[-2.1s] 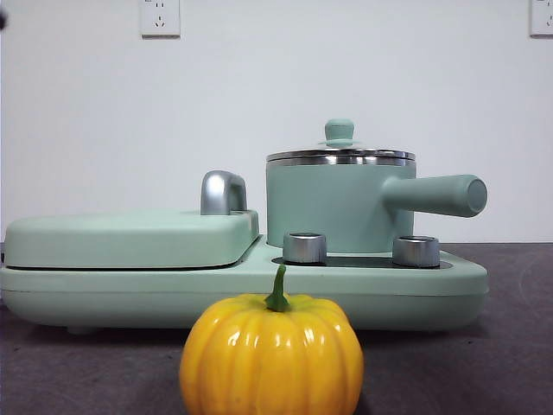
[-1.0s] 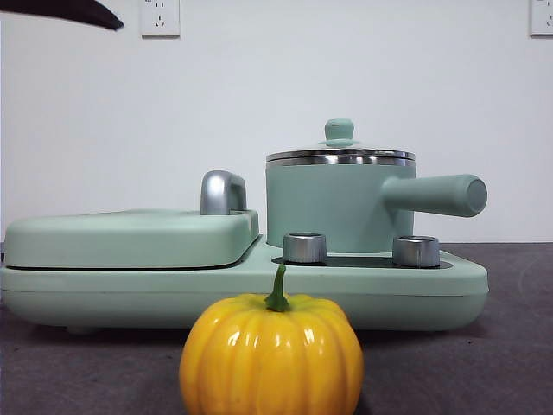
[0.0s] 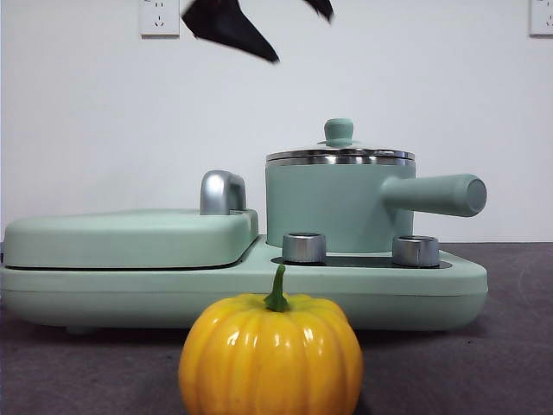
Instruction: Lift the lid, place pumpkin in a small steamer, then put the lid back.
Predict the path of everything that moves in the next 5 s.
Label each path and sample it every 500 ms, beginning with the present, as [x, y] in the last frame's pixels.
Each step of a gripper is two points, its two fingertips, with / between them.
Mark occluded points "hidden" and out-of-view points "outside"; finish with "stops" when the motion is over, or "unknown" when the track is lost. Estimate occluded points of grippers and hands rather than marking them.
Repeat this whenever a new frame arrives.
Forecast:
glass lid with green knob: [340, 147] [340, 147] [340, 147] [340, 146] [300, 89] [237, 55] [184, 65] [164, 69] stops
left gripper: [277, 61]/[331, 21] [316, 112]/[373, 92] [323, 136]/[362, 131] [326, 140]/[359, 137] [286, 74]/[320, 70] [223, 36]/[257, 33] [172, 46]/[206, 44] [153, 51]/[187, 50] stops
right gripper: outside outside outside outside outside [462, 0]/[521, 61] [354, 96]/[446, 152] [235, 227]/[359, 254] [192, 332]/[330, 320] [195, 387]/[338, 349] [209, 402]/[337, 354]

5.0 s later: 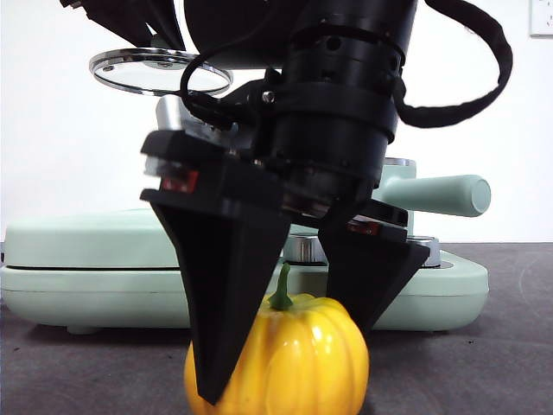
glass lid with green knob: [162, 69] [147, 73] [141, 74] [139, 75] [139, 75] [139, 75] [139, 75] [139, 75] [142, 75] [161, 72] [218, 62]
yellow toy pumpkin: [276, 356] [247, 172] [315, 102] [332, 137] hidden hidden hidden hidden hidden hidden hidden
left gripper: [150, 51]/[185, 51] [136, 55]/[171, 56] [130, 56]/[165, 57] [128, 57]/[164, 58] [128, 57]/[163, 58] [128, 57]/[163, 58] [128, 57]/[163, 58] [128, 57]/[163, 58] [131, 56]/[166, 57] [150, 52]/[185, 52] [205, 41]/[239, 39]
right gripper: [209, 402]/[337, 354] [181, 174]/[317, 184] [271, 106]/[362, 114] [299, 141]/[370, 144] [304, 189]/[368, 189] [305, 205]/[368, 203] [301, 211]/[366, 208] [294, 204]/[368, 202] [302, 140]/[373, 148] [370, 16]/[448, 43] outside

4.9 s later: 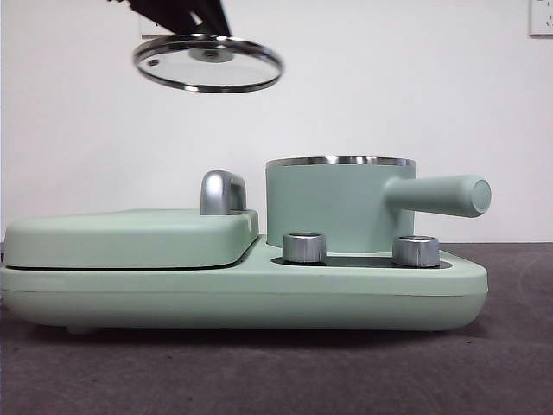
glass lid with green knob: [208, 61] [288, 74] [328, 112] [335, 125] [338, 141] [343, 145] stops
left gripper: [195, 39]/[230, 37] [273, 55]/[308, 52] [313, 100]/[347, 96] [320, 113]/[354, 108] [323, 130]/[357, 126] [328, 138]/[362, 134] [329, 138]/[362, 135] [326, 136]/[361, 131] [316, 89]/[372, 67] outside outside

